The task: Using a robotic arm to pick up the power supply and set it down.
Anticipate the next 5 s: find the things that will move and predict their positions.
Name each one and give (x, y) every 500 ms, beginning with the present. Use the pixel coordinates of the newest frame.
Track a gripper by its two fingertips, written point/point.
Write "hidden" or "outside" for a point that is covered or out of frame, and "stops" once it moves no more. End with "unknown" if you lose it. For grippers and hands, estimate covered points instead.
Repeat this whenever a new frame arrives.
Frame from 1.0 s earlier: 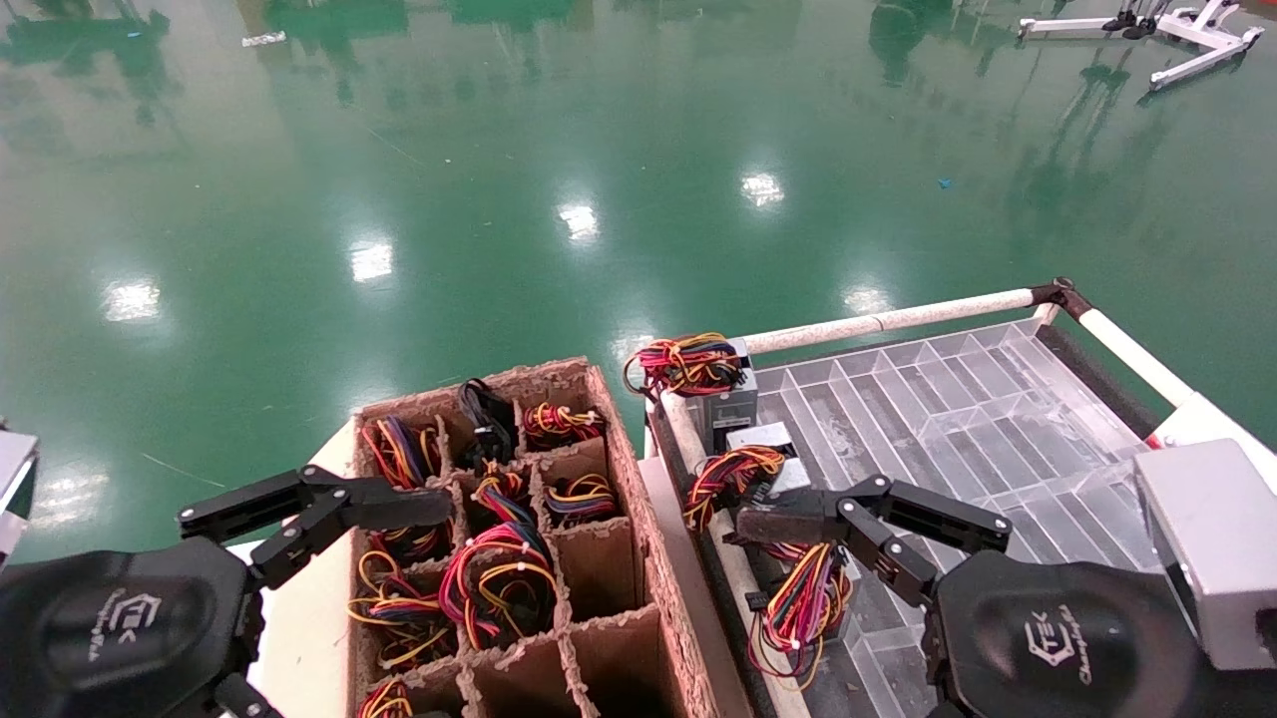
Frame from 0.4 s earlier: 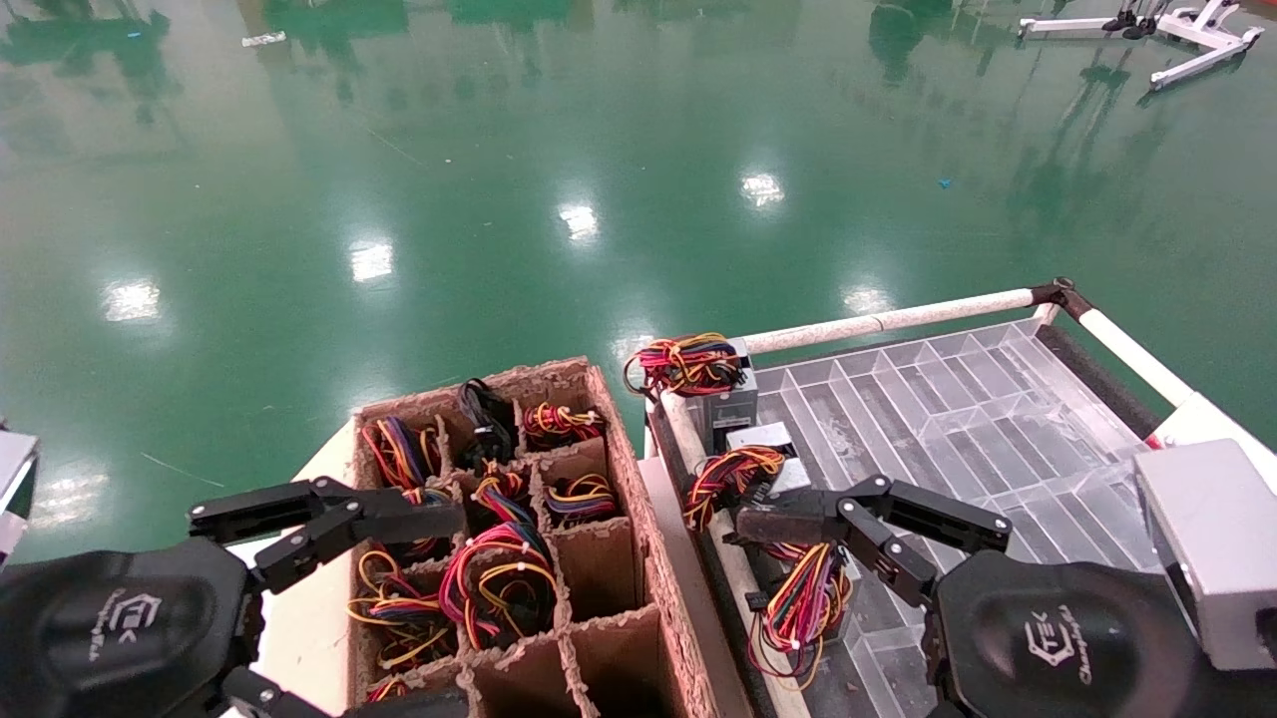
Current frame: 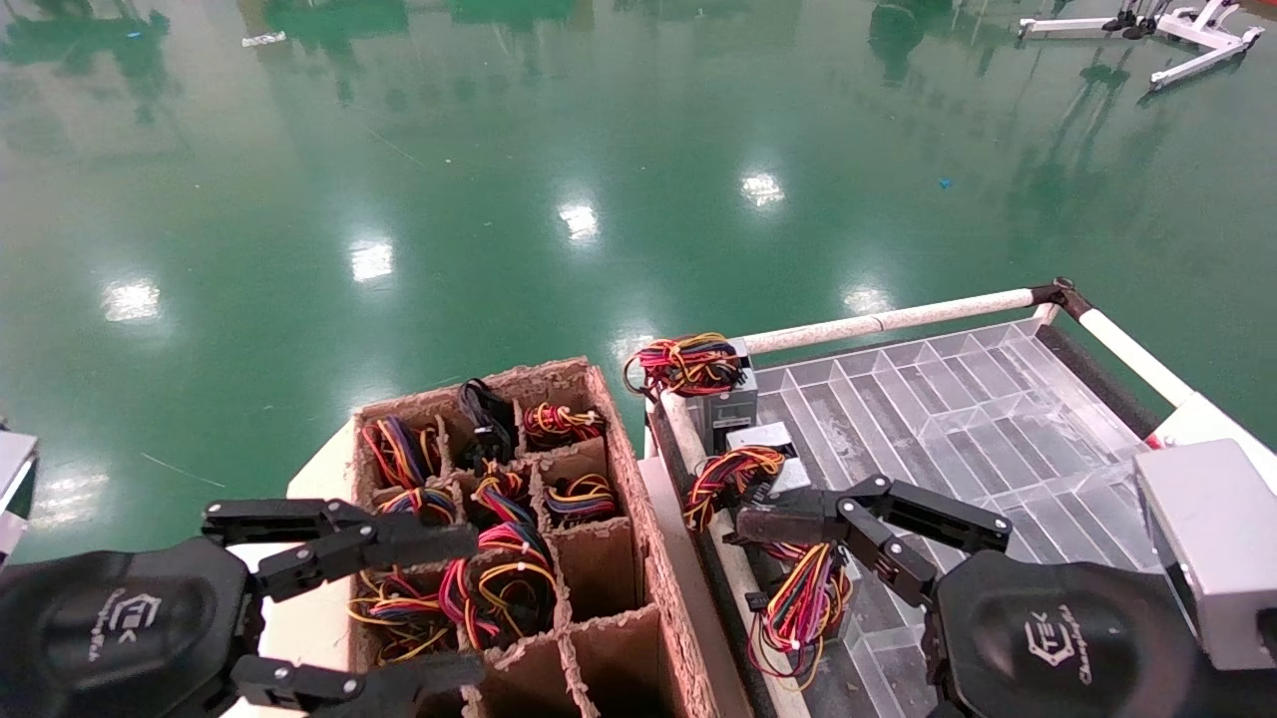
grey power supply with coloured cables: (565, 435) (565, 435) (565, 435) (565, 435) (565, 435) (565, 435) (565, 435) (559, 418) (543, 358) (593, 260) (855, 278)
robot's left gripper: (469, 670)/(467, 527) (483, 619)/(482, 564) (485, 596)/(485, 584) (485, 595)/(485, 584) (484, 611)/(483, 570) (473, 660)/(471, 533) (451, 705)/(452, 507) outside/(446, 500) stops
robot's right gripper: outside/(753, 571) (725, 701)/(733, 541) (635, 571)/(656, 464) (586, 506)/(601, 420) (569, 477)/(581, 399) (566, 445)/(576, 388) (555, 431)/(561, 406) (554, 400)/(557, 392) (536, 288)/(539, 282) (608, 115)/(612, 108) (877, 119)/(881, 111)

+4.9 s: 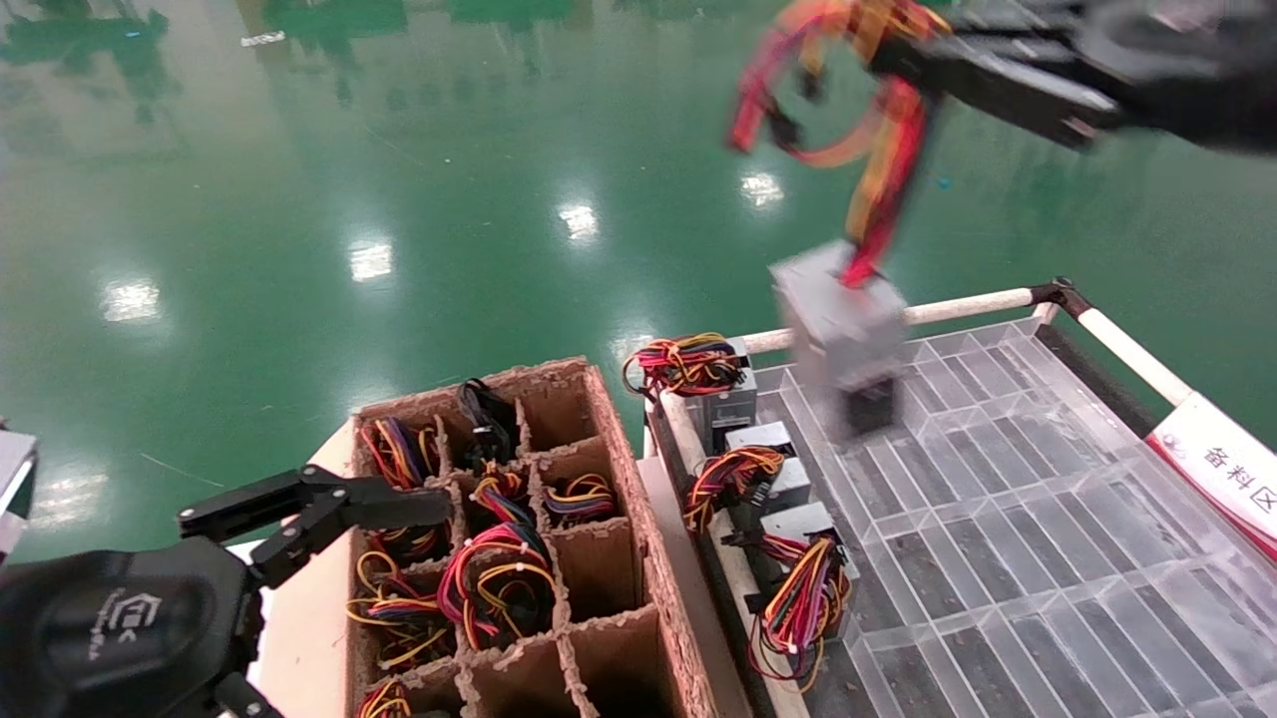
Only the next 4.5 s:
grey power supply with coloured cables: (842, 251) (942, 449) (914, 550) (888, 618) (866, 640) (874, 640) (867, 648) (861, 661) (858, 674) (858, 674)
robot's right gripper: (844, 97)/(848, 89) (969, 307)/(971, 299) (958, 450)/(958, 441) (930, 532)/(930, 522) (897, 579)/(896, 569) (914, 583)/(913, 574) (924, 589)/(924, 579) (925, 598)/(925, 570) (889, 633)/(886, 563) (817, 688)/(809, 569)

